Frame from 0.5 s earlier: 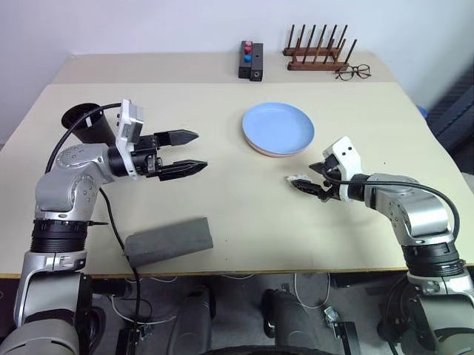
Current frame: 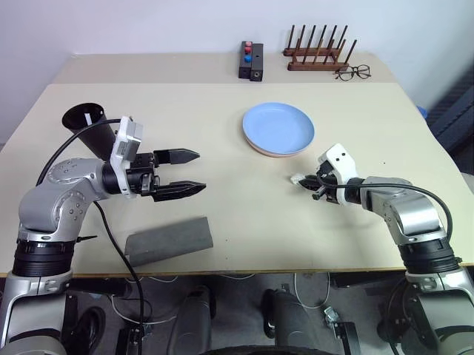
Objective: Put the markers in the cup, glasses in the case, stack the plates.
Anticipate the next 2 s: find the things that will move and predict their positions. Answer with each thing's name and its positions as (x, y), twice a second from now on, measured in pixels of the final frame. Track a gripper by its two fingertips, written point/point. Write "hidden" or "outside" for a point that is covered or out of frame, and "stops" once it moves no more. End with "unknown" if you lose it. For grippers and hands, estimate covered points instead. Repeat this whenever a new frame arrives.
crumpled white paper: (298, 180) (300, 106) (291, 119) (289, 128) (288, 136)
left gripper: (200, 155)/(206, 186) (202, 138)/(211, 168) (200, 143)/(209, 171) (197, 145)/(207, 173) (188, 146)/(200, 174)
right gripper: (304, 177)/(298, 181) (304, 106)/(298, 109) (305, 126)/(298, 140) (318, 145)/(309, 172) (340, 161)/(327, 200)

